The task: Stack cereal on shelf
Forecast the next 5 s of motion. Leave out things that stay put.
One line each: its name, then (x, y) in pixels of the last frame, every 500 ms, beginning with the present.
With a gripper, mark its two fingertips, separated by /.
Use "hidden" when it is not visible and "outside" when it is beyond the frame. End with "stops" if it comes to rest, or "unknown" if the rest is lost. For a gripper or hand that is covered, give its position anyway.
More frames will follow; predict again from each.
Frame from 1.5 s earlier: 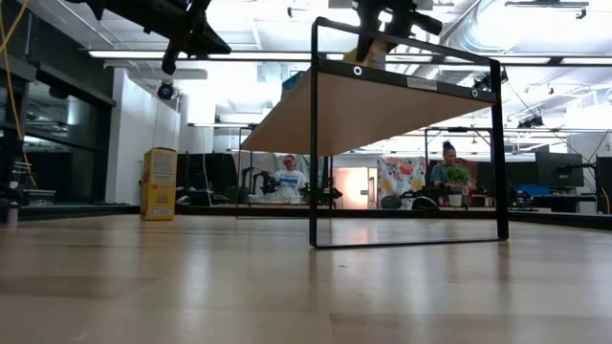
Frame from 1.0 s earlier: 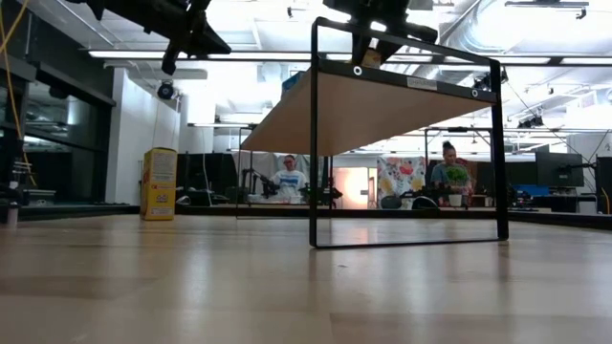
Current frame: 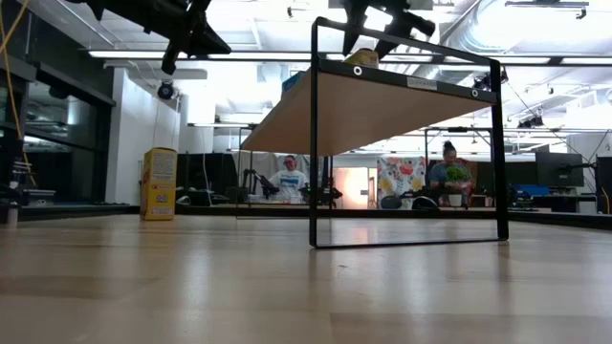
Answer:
yellow cereal box: (159, 183) (159, 183) (159, 183) (159, 183) (159, 183) (159, 183) (159, 183) (159, 183) (160, 179) (164, 118) (258, 32)
robot's left gripper: (230, 52)/(230, 52) (229, 52)/(230, 51) (215, 67)/(226, 54) (185, 90)/(204, 75) (141, 122)/(169, 116) (146, 136)/(175, 133) (149, 148)/(178, 146) (149, 165)/(179, 164) (153, 170)/(174, 169) (158, 108)/(170, 106) (249, 20)/(256, 12)
robot's right gripper: (345, 57)/(368, 66) (382, 9)/(402, 20) (439, 33)/(458, 38) (442, 80)/(461, 95) stops

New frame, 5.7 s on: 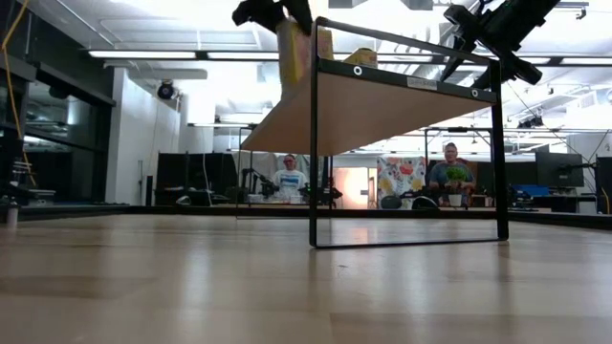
yellow cereal box: (305, 63) (311, 71) (312, 72) (312, 72) (312, 72) (312, 72) (312, 73) (313, 76) stops
robot's left gripper: (297, 46)/(310, 36) (295, 43)/(312, 29) (262, 2)/outside outside outside (312, 55)/(312, 55) (311, 78)/(311, 78) (294, 91)/(294, 91) (296, 96)/(296, 96) (301, 91)/(301, 91) (300, 100)/(300, 100)
robot's right gripper: (441, 81)/(461, 97) (441, 81)/(461, 97) (441, 81)/(461, 97) (441, 81)/(461, 97) (449, 87)/(452, 90) (450, 88)/(450, 89) (450, 89)/(450, 89) (448, 87)/(448, 87) (440, 79)/(440, 79) stops

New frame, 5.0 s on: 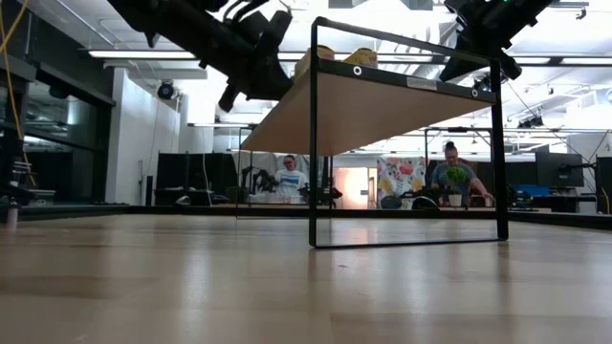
robot's left gripper: (301, 99)/(301, 99) (287, 111)/(287, 111) (247, 61)/(247, 61) (237, 48)/(237, 48) (238, 46)/(238, 46) (231, 25)/(231, 25) (229, 15)/(229, 15) stops
robot's right gripper: (440, 79)/(440, 79) (440, 80)/(440, 80) (460, 79)/(460, 79) (472, 71)/(472, 71) (473, 77)/(478, 84) (545, 54)/(583, 82) outside outside outside outside outside

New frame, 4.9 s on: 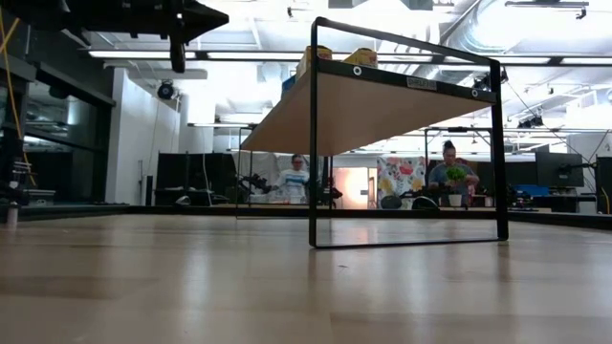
red cereal box: hidden hidden hidden (398, 16) (422, 33) (425, 41) (406, 54) stops
robot's right gripper: outside outside outside outside (422, 21)/(436, 30) (415, 30)/(431, 40) (400, 33)/(422, 46) (397, 15)/(419, 34) outside outside outside

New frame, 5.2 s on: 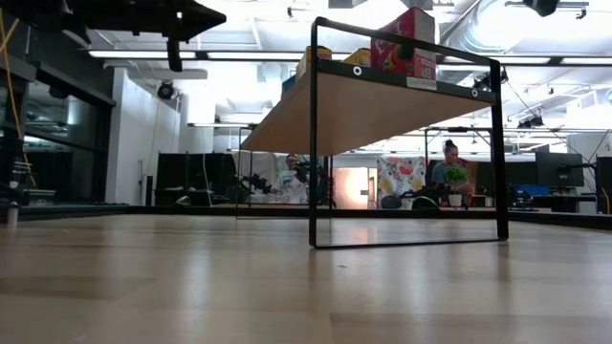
robot's left gripper: (226, 18)/(226, 18) (225, 13)/(225, 13) (225, 13)/(225, 13) (225, 26)/(226, 13) (226, 31)/outside (219, 28)/outside (46, 49)/(74, 28) outside outside outside outside

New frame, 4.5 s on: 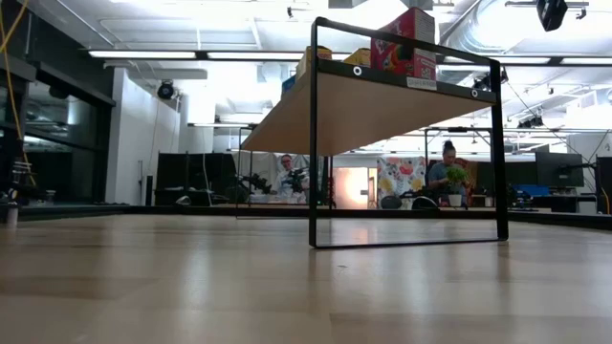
red cereal box: hidden hidden hidden (335, 2) (328, 14) (325, 26) (341, 37) (344, 40) (344, 40) (345, 40) (356, 40)
robot's left gripper: outside outside outside outside (313, 1)/outside (318, 22)/(312, 8) (324, 21)/outside outside (287, 33)/(287, 32) (318, 54)/(318, 54) (334, 24)/(334, 24)

